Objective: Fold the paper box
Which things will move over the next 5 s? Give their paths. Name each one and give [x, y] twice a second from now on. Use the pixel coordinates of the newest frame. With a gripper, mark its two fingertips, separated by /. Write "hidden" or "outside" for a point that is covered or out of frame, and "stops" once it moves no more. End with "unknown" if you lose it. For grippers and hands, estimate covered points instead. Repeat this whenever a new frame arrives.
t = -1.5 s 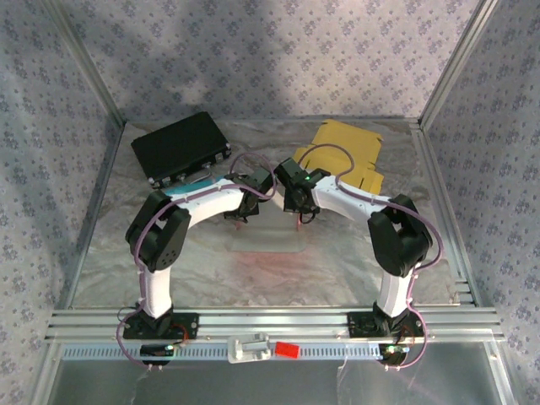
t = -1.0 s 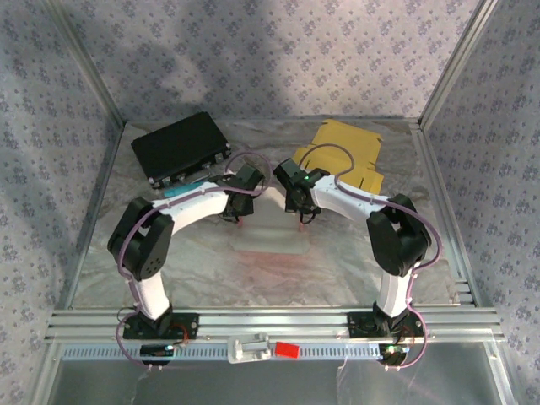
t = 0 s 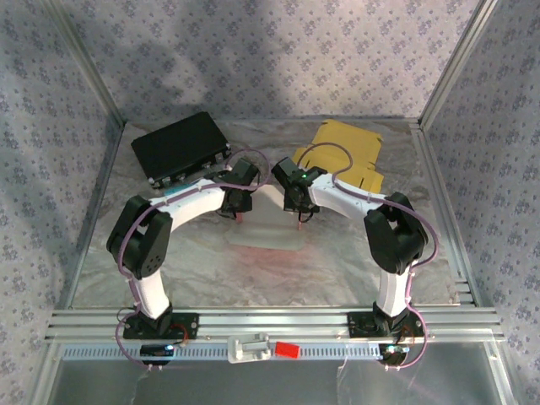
pink paper box: [268, 219] [267, 217] [266, 216] [264, 215] [264, 215] [264, 215] [264, 215] [263, 215] [264, 211] [266, 204] [279, 212]
robot's left gripper: [234, 205]/[241, 204] [238, 205]/[238, 205] [234, 207]/[234, 207] [227, 206]/[238, 205] [226, 198]/[241, 196] [231, 201]/[237, 201] [234, 198]/[238, 198] [234, 199]/[234, 199] [229, 199]/[240, 199] [216, 165]/[234, 159] [196, 198]/[208, 192]
robot's right gripper: [302, 205]/[302, 205] [301, 205]/[301, 205] [298, 204]/[299, 204] [299, 205]/[299, 205] [298, 205]/[299, 205] [298, 205]/[299, 205] [298, 205]/[298, 205] [297, 205]/[297, 205] [297, 206]/[297, 206] [300, 209]/[300, 209] [307, 231]/[307, 231]

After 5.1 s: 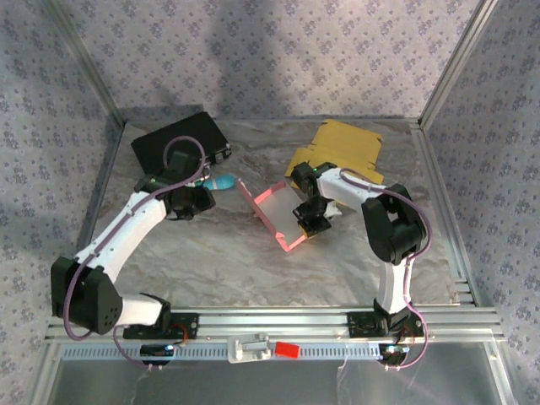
robot's left gripper: [198, 208]/[209, 203] [223, 228]/[231, 223] [233, 222]/[240, 217] [233, 222]/[240, 217] [231, 222]/[239, 218] [230, 222]/[238, 218] [230, 221]/[237, 216] [232, 218]/[240, 213] [229, 217]/[237, 213] [209, 224]/[219, 220] [208, 236]/[217, 233]
robot's right gripper: [307, 235]/[307, 236] [295, 244]/[299, 252] [274, 185]/[289, 194] [244, 212]/[259, 209] [244, 209]/[260, 206] [247, 205]/[261, 203] [255, 194]/[271, 193] [250, 199]/[264, 199] [252, 195]/[252, 195] [277, 179]/[277, 180] [290, 179]/[290, 179]

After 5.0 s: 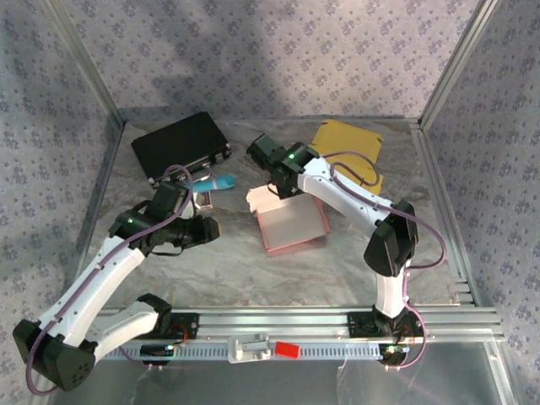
pink paper box: [289, 219] [289, 217] [289, 216] [289, 216] [288, 216] [286, 215] [284, 214] [280, 212] [269, 204] [262, 196] [261, 196]
robot's left gripper: [208, 236]/[217, 233] [213, 232]/[226, 228] [230, 213]/[243, 213] [237, 205]/[250, 206] [243, 200]/[253, 201] [245, 198]/[254, 199] [246, 196]/[251, 197] [246, 197]/[246, 197] [237, 184]/[237, 184] [229, 176]/[229, 176] [230, 183]/[230, 183]
robot's right gripper: [290, 179]/[290, 179] [306, 174]/[309, 186] [336, 171]/[350, 173] [322, 190]/[333, 184] [316, 183]/[322, 178] [315, 181]/[317, 180] [314, 182]/[314, 182] [312, 182]/[312, 182] [300, 177]/[300, 177] [289, 169]/[290, 169] [288, 177]/[288, 177]

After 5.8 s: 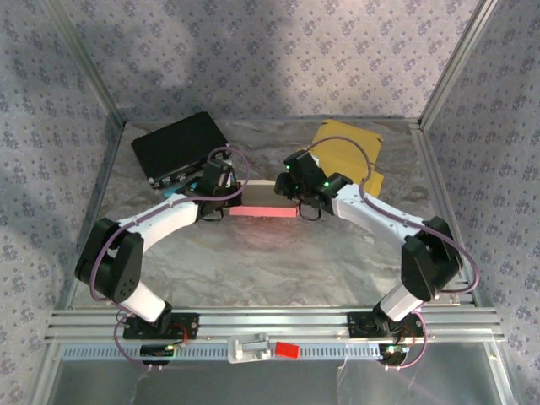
pink paper box: [262, 198] [268, 200] [272, 202] [275, 206] [278, 210] [281, 216] stops
robot's left gripper: [236, 194]/[237, 194] [240, 196]/[240, 195] [242, 197]/[242, 197] [242, 199]/[244, 199] [229, 204]/[241, 202] [229, 210]/[239, 207] [239, 220]/[249, 215] [245, 219]/[253, 215] [249, 219]/[256, 214] stops
robot's right gripper: [281, 185]/[296, 190] [281, 177]/[290, 192] [274, 175]/[277, 187] [279, 184]/[279, 185] [283, 194]/[283, 194] [291, 221]/[291, 222] [295, 216]/[306, 231] [323, 201]/[337, 212] [305, 199]/[318, 203] [303, 206]/[313, 208] [305, 212]/[313, 214]

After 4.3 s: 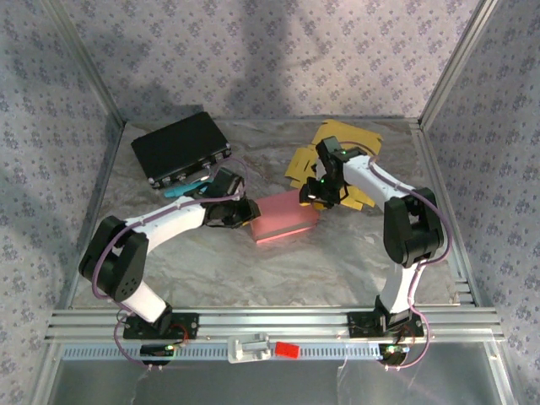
pink paper box: [283, 216] [283, 217] [282, 217] [282, 219] [282, 220] [282, 220] [282, 220] [278, 219] [274, 217] stops
robot's left gripper: [251, 219]/[258, 216] [250, 221]/[256, 217] [250, 223]/[254, 221] [247, 226]/[251, 224] [245, 228]/[250, 226] [248, 227]/[251, 226] [247, 227]/[250, 226] [245, 226]/[245, 226] [241, 226]/[241, 226] [239, 225]/[240, 225] [241, 206]/[251, 210]
robot's right gripper: [303, 204]/[314, 207] [304, 211]/[314, 213] [305, 212]/[312, 214] [304, 216]/[311, 217] [305, 220]/[313, 221] [306, 210]/[318, 211] [301, 215]/[308, 215] [300, 216]/[306, 216] [293, 207]/[308, 210] [280, 206]/[289, 211] [286, 198]/[290, 204]

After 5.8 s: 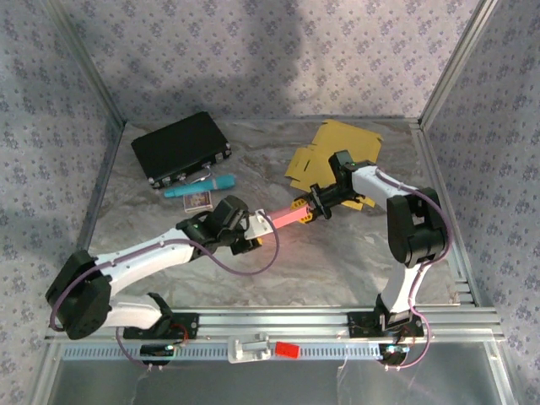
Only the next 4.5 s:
pink paper box: [278, 222] [282, 223] [281, 230] [273, 232] [269, 232] stops
robot's right gripper: [292, 211]/[295, 218] [293, 213]/[301, 230] [321, 190]/[331, 212] [305, 214]/[315, 229] [297, 214]/[307, 227] [297, 218]/[305, 229] [296, 207]/[307, 217] [310, 196]/[322, 194] [295, 210]/[302, 205] [298, 210]/[302, 207]

